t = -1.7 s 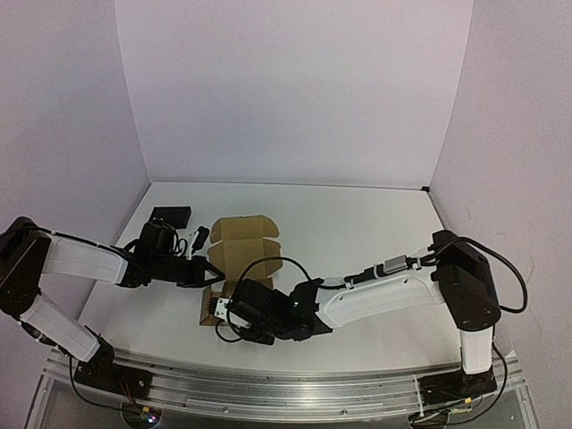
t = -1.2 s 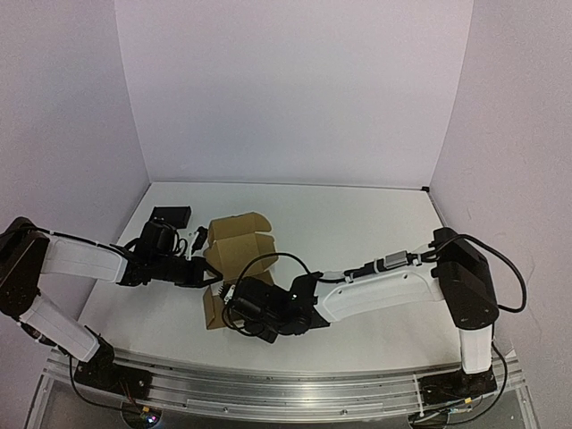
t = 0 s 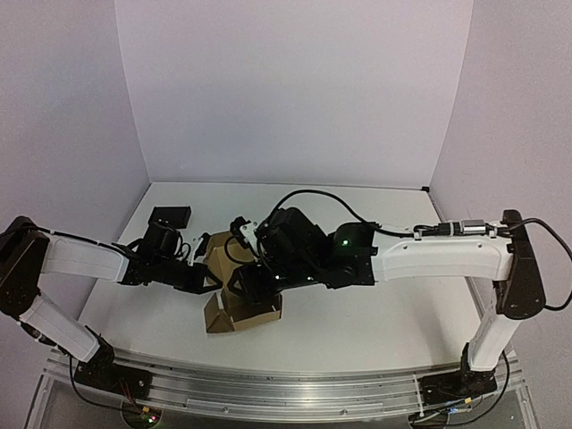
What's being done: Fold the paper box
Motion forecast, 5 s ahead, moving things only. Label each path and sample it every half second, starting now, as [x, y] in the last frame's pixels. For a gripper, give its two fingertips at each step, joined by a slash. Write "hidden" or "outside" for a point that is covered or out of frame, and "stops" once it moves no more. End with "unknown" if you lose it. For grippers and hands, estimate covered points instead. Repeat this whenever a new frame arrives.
robot's right gripper: [231, 287]/[250, 277] [277, 311]/[297, 304] [258, 285]/[286, 268] [249, 312]/[253, 277] [269, 267]/[275, 238] [298, 257]/[324, 232] [304, 336]/[321, 331] [278, 344]/[284, 343] [270, 328]/[277, 327] [262, 322]/[270, 321] [255, 322]/[264, 321]

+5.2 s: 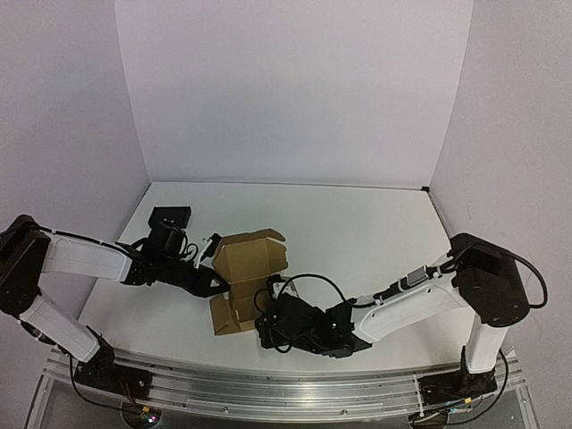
robot's left gripper: [225, 286]/[229, 288] [218, 283]/[224, 287] [212, 282]/[216, 289] [233, 308]/[237, 322] [243, 311]/[245, 325] [245, 312]/[246, 317] stops
robot's right gripper: [256, 323]/[265, 322] [257, 324]/[266, 323] [257, 323]/[266, 322] [256, 323]/[265, 321] [255, 318]/[264, 317] [256, 318]/[265, 317] [260, 314]/[275, 310] [310, 243]/[332, 248] [283, 218]/[299, 223] [277, 242]/[289, 247] [281, 250]/[284, 252]

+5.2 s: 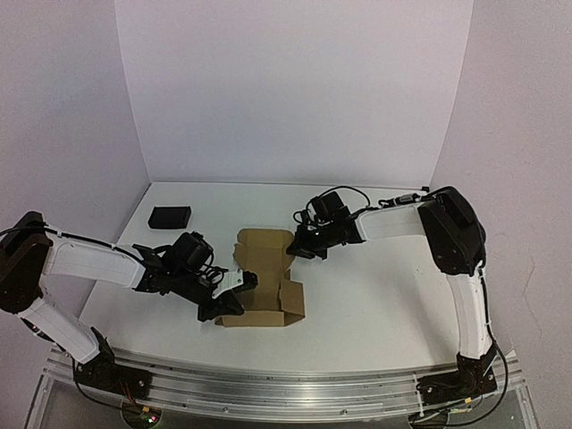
brown cardboard box: [263, 281] [260, 276] [257, 271] [256, 271] [247, 274] stops
robot's left gripper: [241, 311]/[241, 311] [243, 306]/[243, 307] [243, 306]/[243, 307] [243, 304]/[243, 305] [240, 298]/[242, 307] [229, 225]/[241, 248] [215, 212]/[230, 233] [227, 229]/[227, 230] [219, 222]/[219, 223] [215, 227]/[215, 227] [215, 227]/[215, 228]
robot's right gripper: [288, 252]/[289, 253] [277, 246]/[278, 246] [277, 244]/[278, 244] [274, 253]/[276, 254] [271, 259]/[273, 259] [271, 259]/[273, 259] [270, 259]/[272, 258] [267, 263]/[273, 261] [270, 272]/[281, 271] [272, 266]/[294, 266] [282, 280]/[301, 276]

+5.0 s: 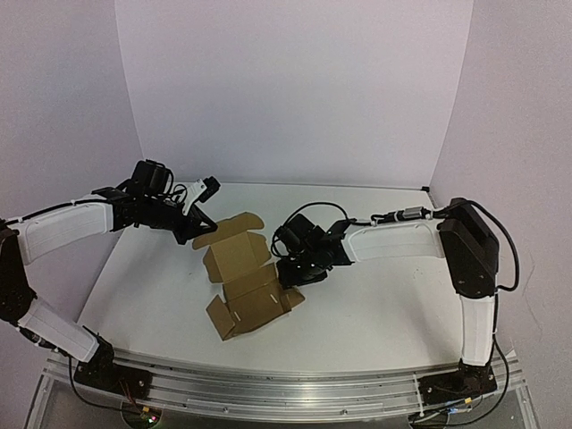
robot's right gripper: [282, 280]/[301, 276] [303, 268]/[321, 264] [270, 225]/[279, 229] [278, 268]/[280, 268] [274, 251]/[275, 251] [267, 261]/[267, 261] [267, 278]/[268, 278] [268, 250]/[269, 251] [312, 309]/[312, 310] [289, 332]/[290, 332] [273, 314]/[274, 314]

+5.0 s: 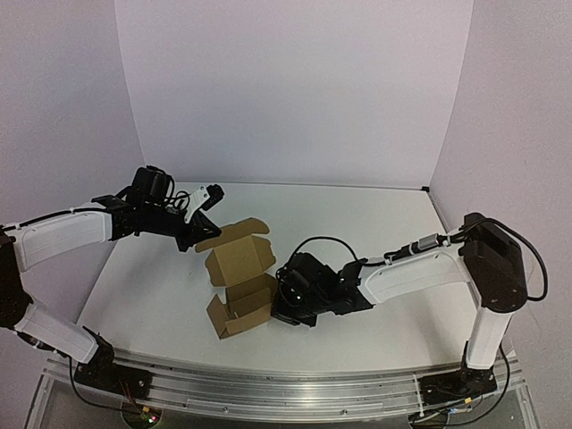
brown cardboard box: [243, 277] [242, 277] [240, 282] [243, 287] [245, 299] [244, 301] [238, 299] [235, 299] [237, 301] [238, 303] [243, 305]
robot's left gripper: [219, 232]/[219, 233] [220, 234]/[220, 235] [214, 234]/[214, 234] [214, 239]/[215, 239] [219, 250]/[220, 250] [220, 248]/[220, 249] [220, 248]/[220, 248] [219, 246]/[219, 247] [220, 248]/[220, 248] [220, 251]/[220, 251] [221, 255]/[224, 266]
robot's right gripper: [273, 314]/[274, 314] [273, 314]/[274, 314] [277, 322]/[277, 322] [311, 261]/[323, 267] [296, 290]/[309, 299] [279, 294]/[287, 305] [266, 311]/[275, 320] [251, 307]/[266, 311] [258, 318]/[273, 319] [265, 322]/[272, 321] [275, 321]/[277, 321]

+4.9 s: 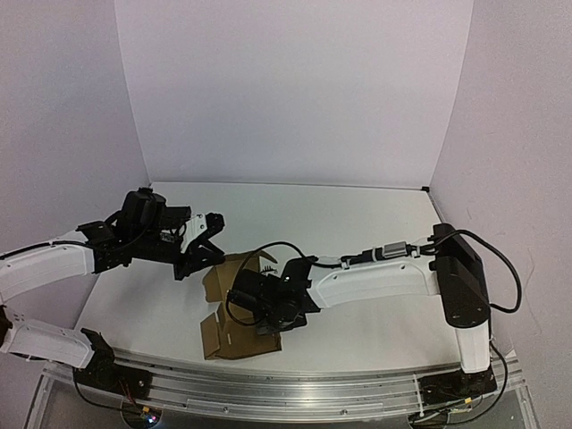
brown cardboard box: [240, 307] [251, 300] [262, 294] [266, 291] [266, 290] [271, 295] [278, 297] [272, 299] [271, 299] stops
robot's left gripper: [222, 254]/[223, 260] [217, 229]/[222, 252] [246, 327]/[238, 354] [259, 338]/[256, 350] [260, 335]/[260, 335] [262, 330]/[262, 330] [264, 332]/[264, 332] [258, 338]/[258, 338] [258, 338]/[258, 338] [258, 334]/[258, 335] [258, 330]/[258, 330]
robot's right gripper: [274, 321]/[276, 321] [287, 317]/[289, 317] [292, 314]/[294, 314] [292, 314]/[294, 315] [291, 317]/[294, 317] [291, 329]/[298, 329] [283, 322]/[308, 322] [298, 297]/[325, 304] [296, 268]/[315, 280] [293, 277]/[300, 283] [292, 282]/[294, 284]

